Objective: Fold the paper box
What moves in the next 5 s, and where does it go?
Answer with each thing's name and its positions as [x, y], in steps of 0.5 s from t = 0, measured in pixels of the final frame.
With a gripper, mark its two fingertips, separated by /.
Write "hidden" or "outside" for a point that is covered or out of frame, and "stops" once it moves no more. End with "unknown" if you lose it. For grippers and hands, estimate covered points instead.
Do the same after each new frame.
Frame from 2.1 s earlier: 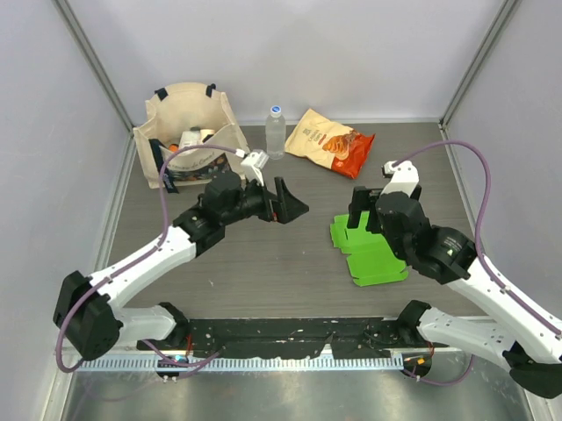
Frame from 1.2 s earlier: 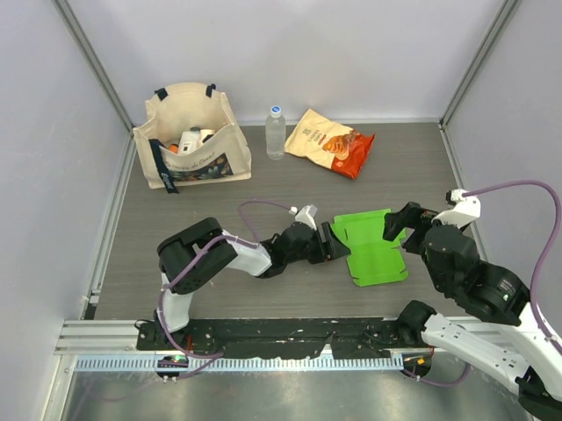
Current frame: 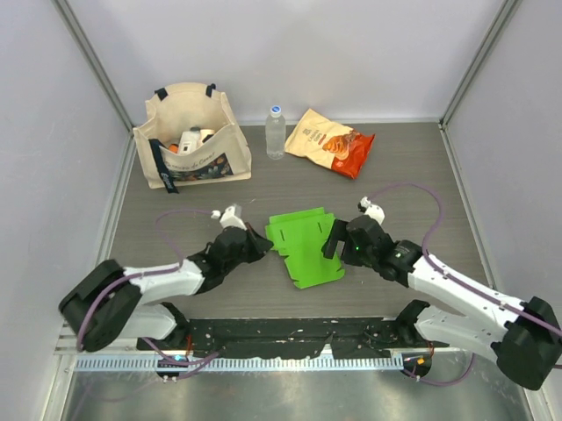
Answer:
green paper box: [305, 246] [297, 246] [304, 248] [300, 248] [296, 258] [297, 266] [298, 264] [297, 259] stops
robot's left gripper: [271, 242]/[271, 242] [262, 249]/[262, 249] [268, 244]/[268, 244] [271, 235]/[271, 235] [272, 241]/[272, 242] [270, 245]/[270, 245] [271, 234]/[272, 237] [275, 200]/[286, 211] [304, 198]/[318, 204] [313, 205]/[319, 208] [313, 203]/[322, 208]
robot's right gripper: [324, 249]/[352, 255] [320, 262]/[336, 274] [330, 253]/[353, 262] [324, 223]/[346, 214] [312, 233]/[324, 215] [307, 242]/[312, 229] [308, 237]/[308, 237] [311, 231]/[311, 231] [311, 230]/[311, 230] [312, 228]/[312, 228] [314, 226]/[314, 226]

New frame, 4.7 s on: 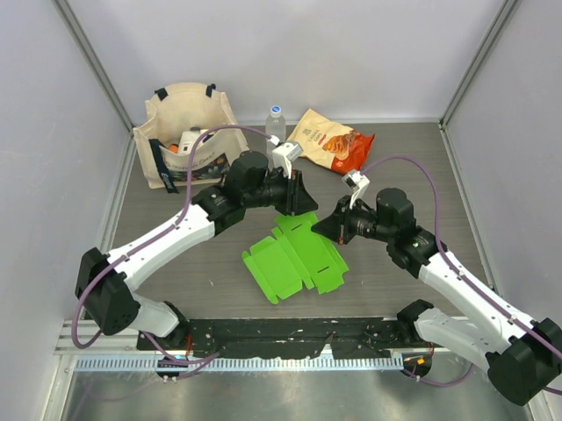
green paper box: [296, 257] [296, 254] [294, 250] [295, 242] [294, 247] [292, 247] [292, 246] [292, 246] [292, 246] [294, 249] [304, 259]
robot's left gripper: [315, 205]/[319, 207] [311, 204]/[322, 210] [316, 212]/[321, 215] [301, 214]/[313, 221] [263, 209]/[273, 211] [278, 215]/[280, 215] [281, 222]/[288, 224] [266, 211]/[279, 215] [279, 215]/[282, 216] [284, 227]/[286, 227] [285, 229]/[294, 231]
robot's right gripper: [314, 226]/[314, 226] [314, 225]/[315, 224] [317, 219]/[317, 219] [319, 216]/[319, 216] [317, 223]/[317, 222] [315, 221]/[315, 221] [314, 220]/[314, 220] [314, 220]/[314, 220] [314, 220]/[314, 220] [314, 222]/[314, 222] [320, 232]/[320, 232]

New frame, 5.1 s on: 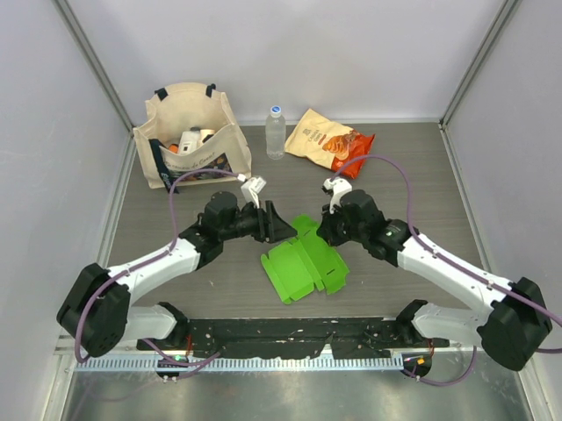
green paper box: [306, 261] [307, 262] [307, 266] [306, 267] [310, 263] [307, 254] [306, 251] [307, 253] [308, 253] [306, 252] [315, 254]
robot's left gripper: [287, 229]/[297, 232] [296, 220]/[306, 225] [301, 220]/[308, 226] [309, 226]/[311, 228] [298, 224]/[299, 224] [291, 212]/[291, 212] [288, 214]/[288, 214] [290, 214]/[290, 214] [290, 215]/[291, 215] [286, 216]/[291, 219] [258, 211]/[271, 214]
robot's right gripper: [319, 232]/[320, 232] [321, 233]/[321, 232] [317, 236]/[318, 235] [315, 237]/[315, 236] [315, 227]/[331, 223] [308, 205]/[322, 217] [318, 214]/[320, 229] [314, 209]/[314, 222] [315, 217]/[315, 227] [313, 219]/[313, 220] [316, 229]/[316, 229]

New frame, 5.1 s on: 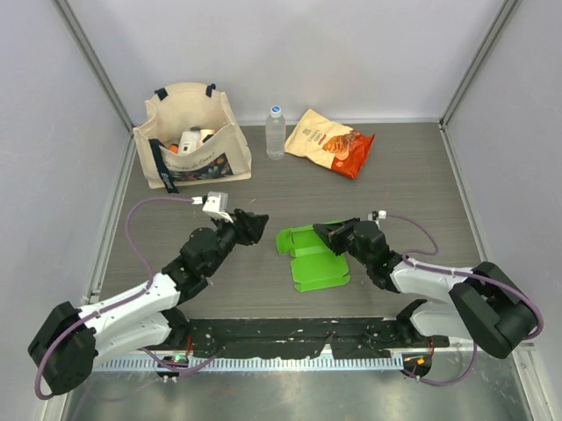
green paper box: [316, 254] [308, 242] [306, 251] [307, 252] [312, 252] [316, 256] [315, 258] [313, 260] stops
robot's left gripper: [254, 213]/[267, 215] [250, 220]/[261, 219] [248, 227]/[256, 226] [262, 251]/[268, 252] [272, 250]/[280, 252] [275, 248]/[284, 252] [277, 246]/[288, 252] [281, 246]/[292, 252] [283, 247]/[289, 250] [286, 241]/[291, 242] [278, 253]/[289, 259]
robot's right gripper: [315, 227]/[315, 227] [304, 218]/[304, 219] [302, 234]/[302, 234] [303, 234]/[303, 234] [304, 232]/[304, 232] [306, 232]/[306, 232] [306, 234]/[306, 234] [305, 238]/[306, 239] [305, 242]/[305, 243] [309, 241]/[309, 241] [304, 244]/[304, 244]

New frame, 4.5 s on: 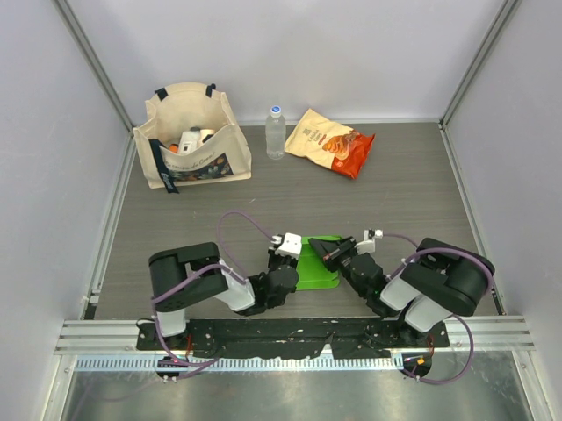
green paper box: [313, 262] [311, 263] [308, 265] [306, 266] [304, 263] [301, 258] [299, 259] [295, 258] stops
robot's left gripper: [286, 241]/[291, 242] [277, 254]/[289, 260] [264, 249]/[275, 254] [273, 251]/[284, 257] [279, 240]/[280, 241] [275, 239]/[281, 240] [264, 247]/[277, 252] [251, 225]/[269, 226] [264, 236]/[276, 236] [270, 231]/[275, 231] [263, 228]/[276, 229]
robot's right gripper: [309, 241]/[309, 241] [303, 244]/[303, 244] [303, 245]/[303, 245] [302, 245]/[302, 245] [301, 244]/[301, 244] [299, 243]/[299, 243] [298, 244]/[298, 244] [296, 243]/[296, 243] [295, 241]/[295, 241] [293, 237]/[297, 244] [313, 225]/[325, 228]

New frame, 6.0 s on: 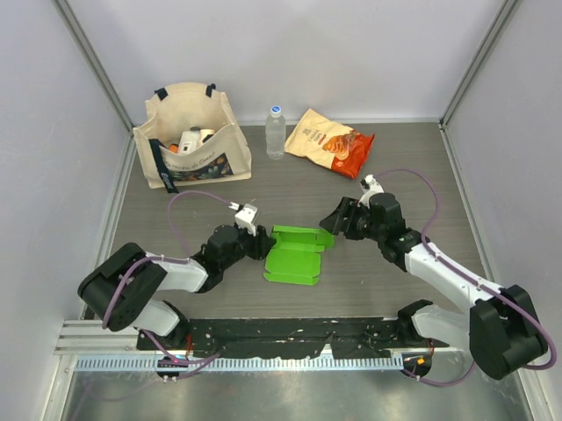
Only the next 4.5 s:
robot's right gripper: [321, 224]/[336, 226] [313, 224]/[326, 225] [298, 232]/[308, 231] [322, 225]/[335, 224] [307, 237]/[318, 239] [305, 234]/[314, 239] [309, 234]/[310, 235] [312, 236]/[312, 237] [315, 234]/[321, 237] [318, 261]/[322, 262]

